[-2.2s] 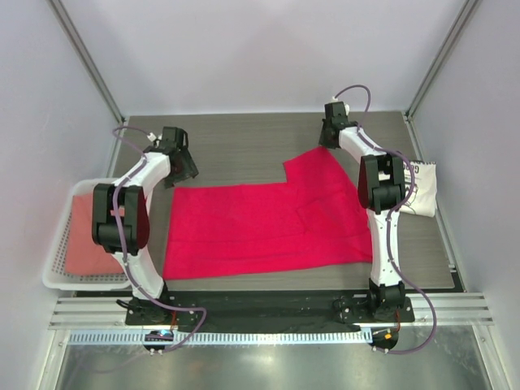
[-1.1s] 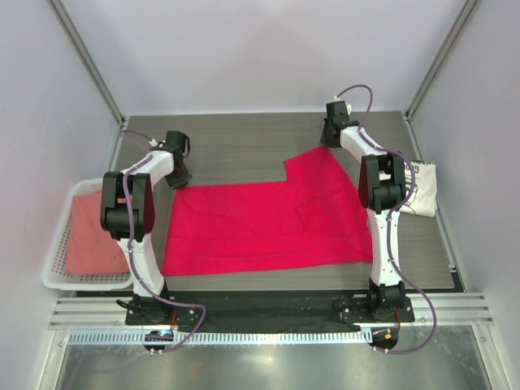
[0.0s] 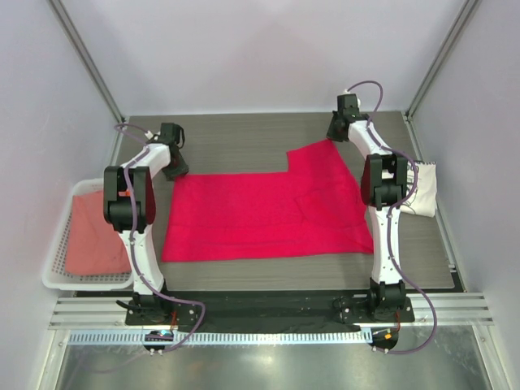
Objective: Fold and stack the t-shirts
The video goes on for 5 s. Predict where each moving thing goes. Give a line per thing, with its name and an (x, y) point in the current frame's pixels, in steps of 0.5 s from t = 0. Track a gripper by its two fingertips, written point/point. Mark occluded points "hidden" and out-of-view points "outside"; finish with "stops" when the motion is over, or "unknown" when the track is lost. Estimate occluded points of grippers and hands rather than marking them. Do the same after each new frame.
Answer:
red t-shirt: (277, 210) (277, 210) (277, 209) (276, 210) (273, 214) (271, 220) (271, 226) stops
robot's left gripper: (175, 179)/(182, 176) (179, 176)/(179, 176) (178, 176)/(178, 176) (174, 178)/(174, 177) (172, 180)/(172, 180) (166, 187)/(167, 187) (158, 203)/(169, 196) (157, 207)/(171, 196) (172, 210)/(186, 201) (176, 208)/(188, 199) (177, 208)/(189, 200)
robot's right gripper: (330, 138)/(330, 138) (331, 138)/(331, 138) (336, 126)/(336, 126) (345, 138)/(345, 138) (356, 158)/(356, 158) (366, 177)/(366, 177) (368, 199)/(381, 206) (349, 200)/(361, 206) (324, 202)/(335, 206) (310, 205)/(321, 208) (302, 228)/(310, 231)

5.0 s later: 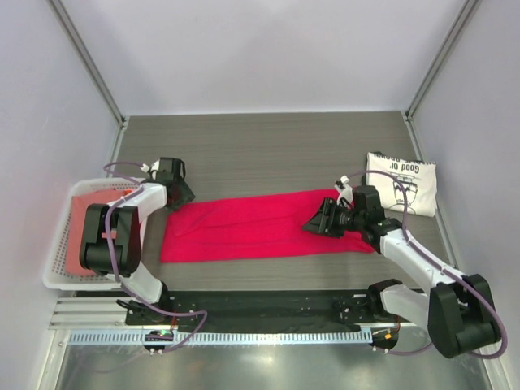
red t-shirt: (271, 227) (271, 227) (270, 229) (270, 229) (270, 229) (268, 229) (267, 226) (267, 222) (265, 219) (246, 209) (225, 203)
robot's left gripper: (177, 208)/(189, 200) (186, 196)/(200, 189) (196, 197)/(210, 191) (242, 196)/(257, 195) (308, 195)/(321, 196) (324, 206)/(336, 206) (317, 196)/(331, 196) (316, 194)/(330, 193) (311, 189)/(326, 187) (289, 169)/(303, 165) (224, 146)/(237, 137)
robot's right gripper: (302, 228)/(311, 231) (314, 211)/(326, 214) (317, 235)/(327, 238) (330, 222)/(342, 227) (338, 211)/(347, 215) (332, 226)/(340, 229) (328, 231)/(336, 235) (329, 221)/(337, 223) (312, 212)/(321, 214) (314, 219)/(324, 221) (300, 216)/(311, 219)

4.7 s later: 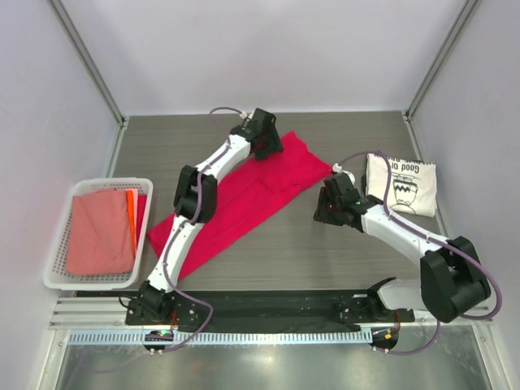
red t-shirt: (236, 204) (218, 202) (206, 202) (208, 202) (220, 204) (229, 205) (233, 205) (247, 203) (262, 206) stops
robot's left gripper: (267, 157)/(281, 151) (204, 146)/(217, 135) (204, 148)/(217, 138) (203, 149)/(216, 139) (207, 150)/(219, 139) (243, 153)/(255, 143) (230, 150)/(240, 139) (233, 151)/(243, 139) (247, 154)/(260, 137) (220, 148)/(244, 134) (211, 238)/(233, 232)
robot's right gripper: (315, 217)/(325, 219) (270, 225)/(282, 226) (217, 230)/(227, 233) (217, 229)/(222, 231) (243, 225)/(243, 225) (280, 223)/(290, 227) (244, 221)/(253, 224) (278, 215)/(278, 215) (293, 213)/(300, 216) (306, 219)/(315, 222) (296, 264)/(306, 267)

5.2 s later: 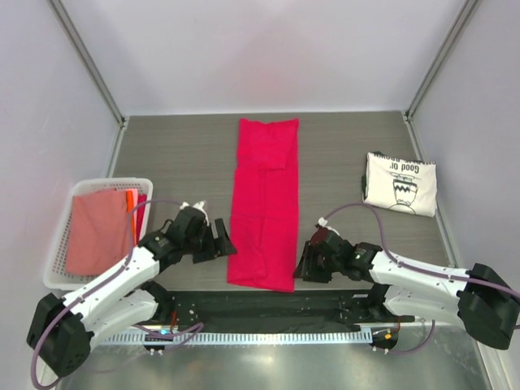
red t-shirt: (264, 206) (264, 206) (265, 206) (266, 205) (268, 186) (268, 176) (268, 172) stops
robot's left gripper: (216, 256)/(236, 250) (219, 281)/(234, 276) (230, 280)/(237, 277) (234, 282)/(234, 282) (239, 232)/(239, 231) (243, 190)/(243, 190) (241, 172)/(241, 172) (227, 191)/(243, 179) (230, 221)/(242, 213) (233, 221)/(241, 216) (236, 218)/(242, 214)
robot's right gripper: (294, 275)/(304, 278) (291, 283)/(291, 283) (294, 282)/(294, 282) (300, 279)/(300, 279) (305, 224)/(305, 224) (300, 184)/(300, 184) (297, 169)/(297, 169) (298, 174)/(313, 181) (299, 210)/(310, 216) (298, 213)/(302, 216) (300, 215)/(300, 215)

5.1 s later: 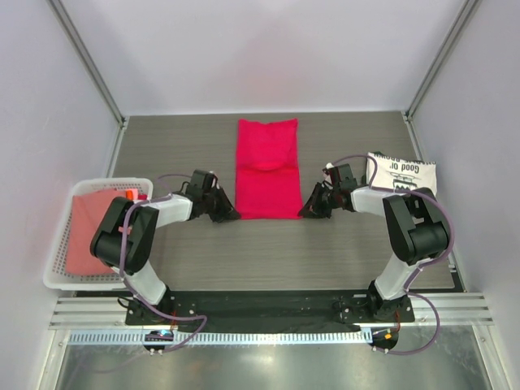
red t-shirt: (268, 171) (266, 180) (268, 201) (271, 201) (270, 196) (269, 192) (269, 191) (269, 189) (272, 185) (298, 189) (375, 187)
robot's left gripper: (238, 217)/(240, 216) (237, 227)/(237, 227) (235, 232)/(235, 232) (233, 208)/(233, 208) (233, 186)/(233, 186) (231, 172)/(239, 163) (224, 186)/(239, 172) (234, 182)/(242, 174) (242, 169)/(243, 169) (266, 175)/(267, 175) (366, 170)/(367, 170)
robot's right gripper: (300, 215)/(300, 215) (302, 218)/(303, 218) (314, 221)/(315, 221) (309, 194)/(309, 194) (305, 175)/(305, 175) (290, 152)/(304, 159) (289, 164)/(304, 169) (288, 162)/(296, 166) (290, 160)/(290, 160) (313, 155)/(313, 155) (418, 163)/(418, 164)

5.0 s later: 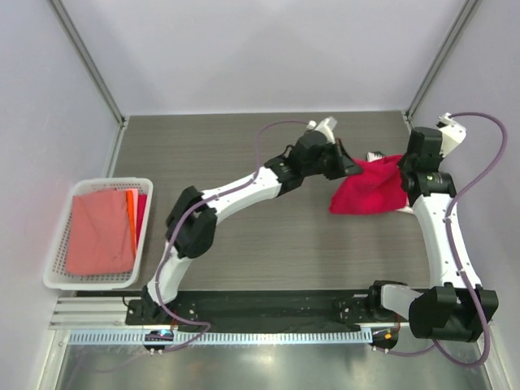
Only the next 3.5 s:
red t-shirt: (374, 187) (399, 193) (402, 189) (404, 185) stops
robot's left gripper: (361, 170)/(362, 170) (390, 172)/(390, 172) (378, 161)/(379, 161) (339, 141)/(359, 135) (280, 125)/(304, 118) (224, 168)/(250, 163) (205, 209)/(231, 206) (194, 215)/(221, 212)
robot's right gripper: (414, 161)/(414, 162) (455, 182)/(455, 182) (449, 168)/(450, 168) (429, 143)/(449, 162) (389, 120)/(412, 133) (303, 166)/(331, 167) (311, 207)/(338, 208) (313, 199)/(339, 203)

